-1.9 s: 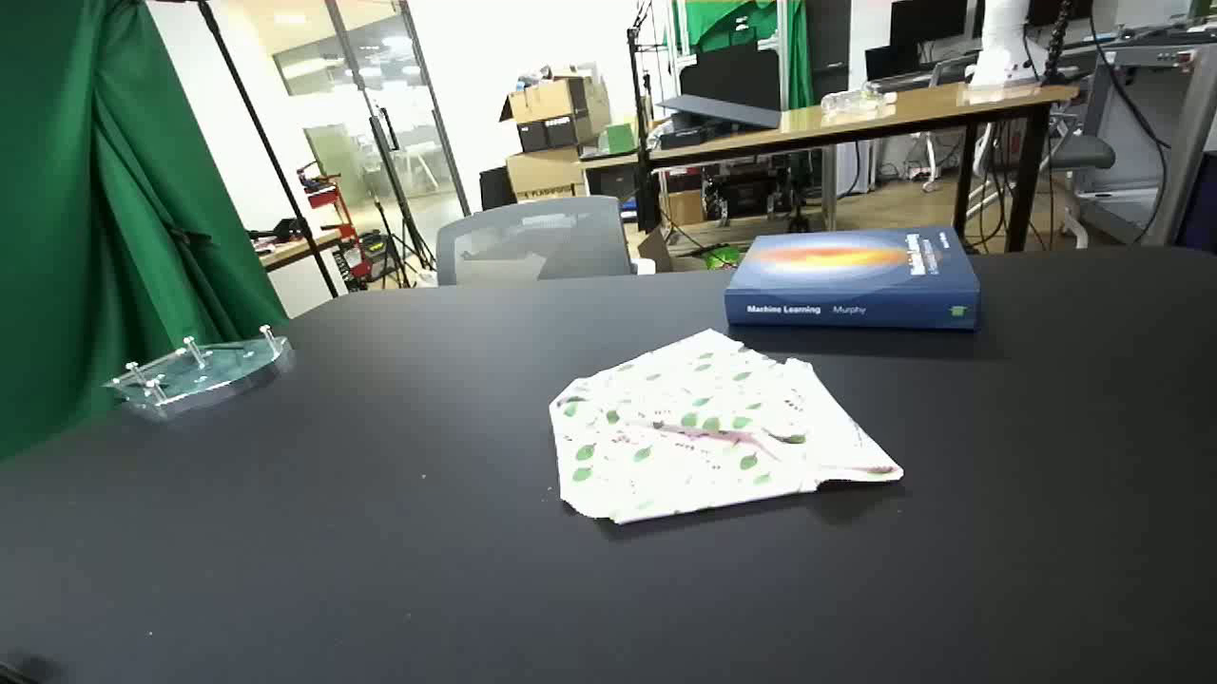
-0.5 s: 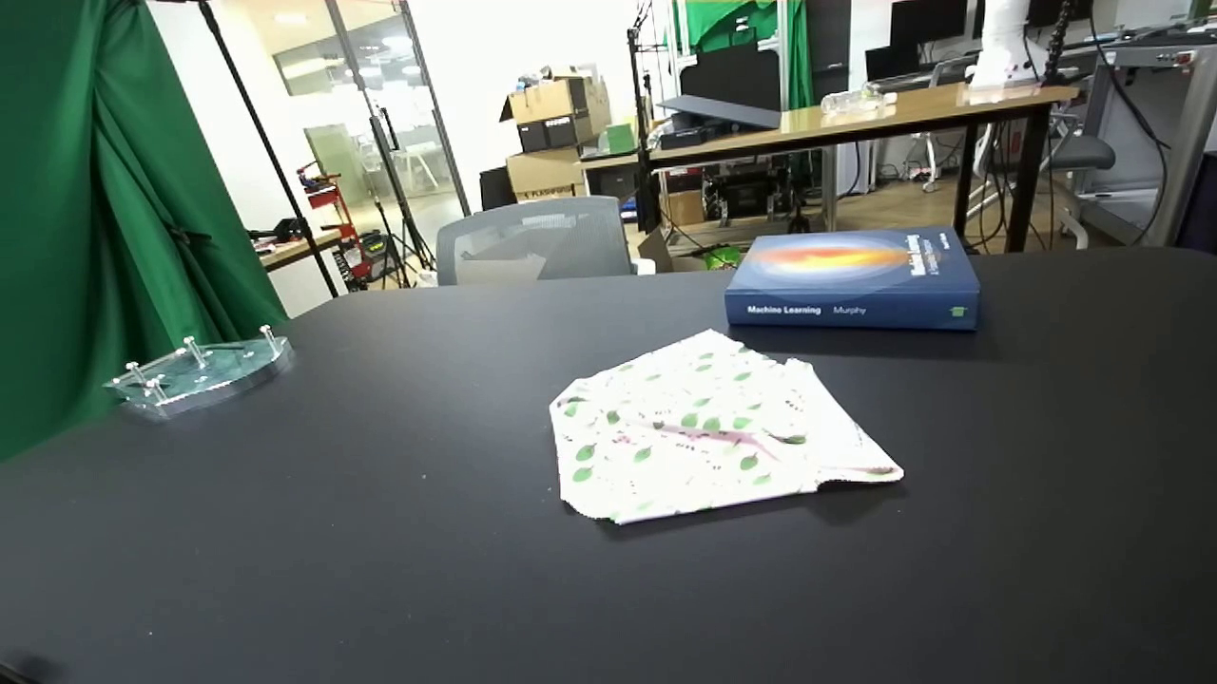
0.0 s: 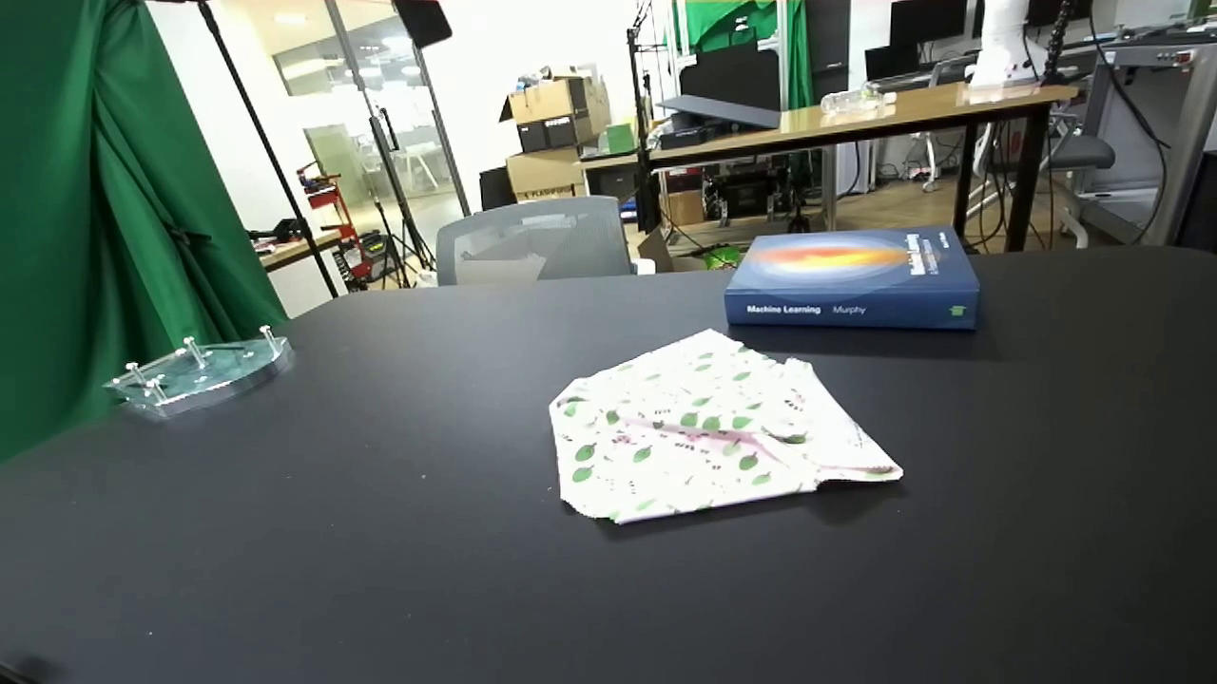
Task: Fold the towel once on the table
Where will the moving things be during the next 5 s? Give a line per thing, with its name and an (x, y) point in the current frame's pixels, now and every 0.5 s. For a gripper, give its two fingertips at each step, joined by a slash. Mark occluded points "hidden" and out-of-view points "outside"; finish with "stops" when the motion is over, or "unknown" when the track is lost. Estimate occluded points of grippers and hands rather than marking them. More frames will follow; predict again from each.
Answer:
gripper: outside/(444, 37) (716, 41)/(569, 92) (725, 121)/(547, 145) (817, 175)/(619, 187) (835, 165)/(640, 183) (900, 245)/(724, 268) (964, 387)/(785, 392) (899, 405)/(753, 390) (913, 399)/(766, 390) (941, 419)/(795, 412) (912, 420)/(803, 416)

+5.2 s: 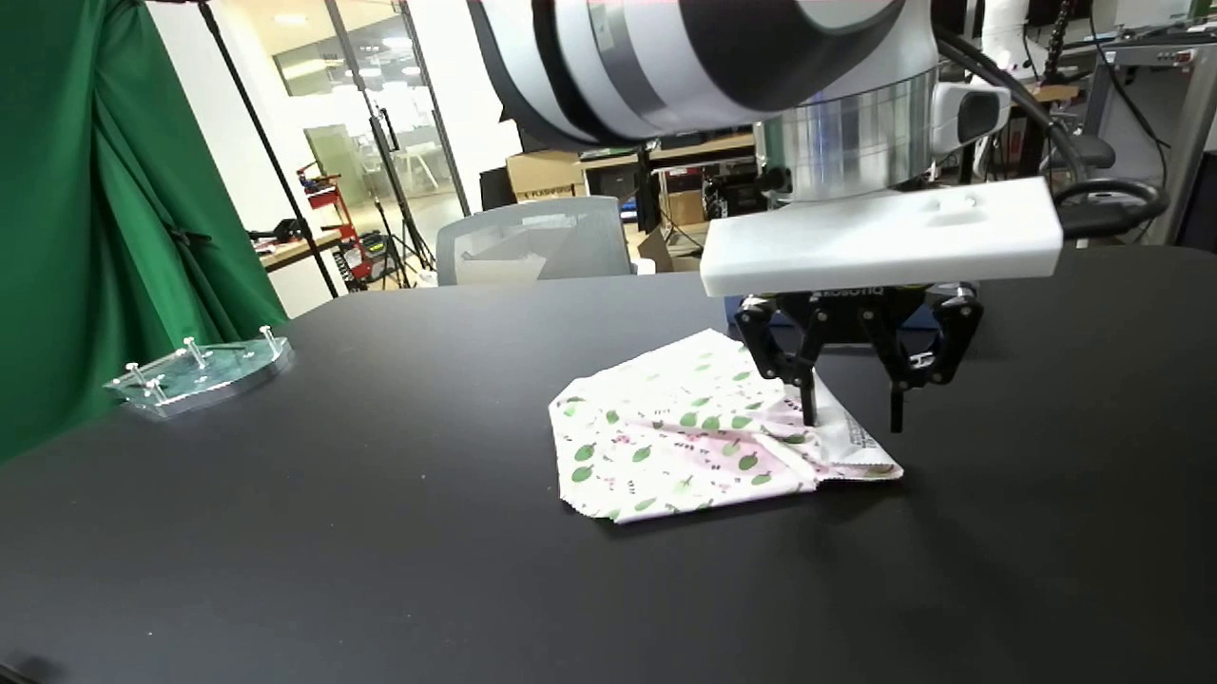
white leaf-patterned towel: (707, 433) (707, 433) (707, 433) (707, 435) (707, 435) (707, 435) (702, 430) (693, 425) (670, 439) (660, 443) (657, 444)
gripper: (895, 424)/(816, 421) (860, 425)/(851, 425) (860, 436)/(842, 435) (890, 443)/(802, 439) (881, 446)/(812, 444) (849, 446)/(847, 446) (814, 394)/(812, 394) (711, 335)/(709, 335) (605, 386)/(603, 386) (557, 434)/(555, 434) (569, 440)/(513, 439)

